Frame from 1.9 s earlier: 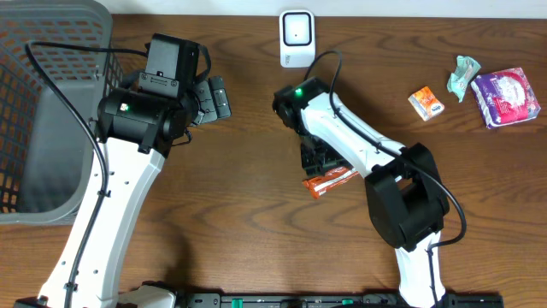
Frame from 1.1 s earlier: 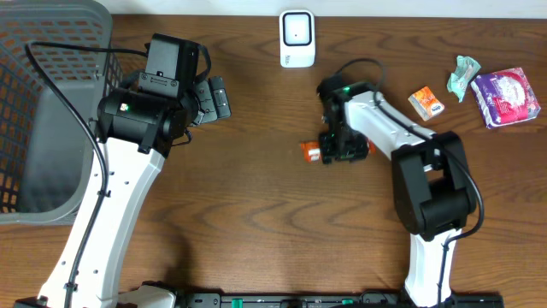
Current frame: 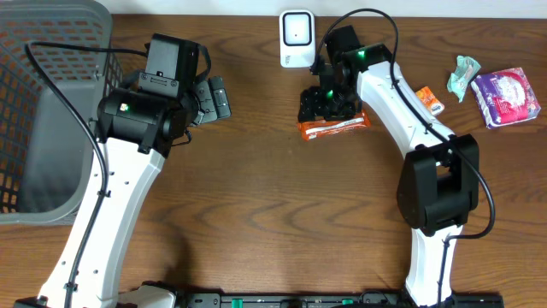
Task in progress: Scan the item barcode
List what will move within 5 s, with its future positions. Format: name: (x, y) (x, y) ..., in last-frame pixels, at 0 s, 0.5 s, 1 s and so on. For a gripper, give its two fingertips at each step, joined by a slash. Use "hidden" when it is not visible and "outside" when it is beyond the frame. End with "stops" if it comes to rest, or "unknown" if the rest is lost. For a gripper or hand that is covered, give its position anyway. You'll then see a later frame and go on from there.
orange-red candy bar: (334, 126) (333, 126) (332, 126) (353, 125) (376, 124) (379, 131) (357, 148) (348, 155) (348, 154) (345, 145) (318, 56)
right gripper: (315, 113)/(347, 111) (331, 113)/(351, 124) (338, 116)/(349, 134) (348, 121)/(362, 131) (360, 125)/(380, 127) (348, 138)/(372, 133) (311, 164)/(335, 152) (315, 149)/(341, 139) (334, 133)/(359, 128) (338, 139)/(353, 138) (312, 57)/(327, 58)

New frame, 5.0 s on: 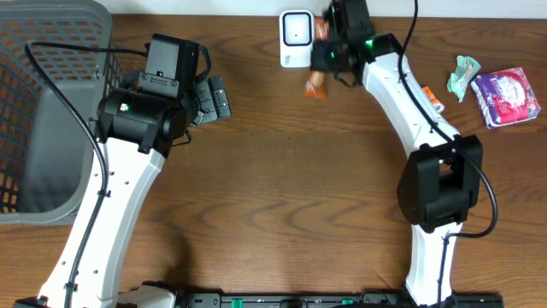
orange-red candy bar: (319, 57) (311, 42) (373, 36) (468, 92) (471, 104) stops
right gripper: (313, 58)/(327, 59) (305, 44)/(318, 47) (365, 33)/(380, 38) (454, 60)/(484, 64) (457, 51)/(509, 62) (430, 114)/(496, 127) (419, 163)/(485, 171) (416, 167)/(481, 171) (408, 168)/(470, 165) (401, 169)/(460, 159) (393, 175)/(448, 165)

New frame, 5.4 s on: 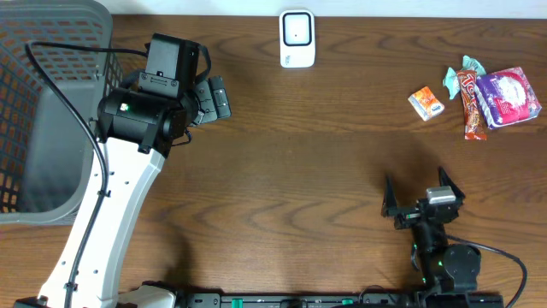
left gripper: (142, 111)/(209, 101) (142, 111)/(209, 101) (142, 111)/(209, 101) (142, 111)/(209, 101) (141, 113)/(208, 103) (137, 128)/(205, 118) (135, 147)/(199, 141) (134, 167)/(185, 164) (137, 175)/(185, 169) (139, 174)/(188, 172) (140, 174)/(189, 173)

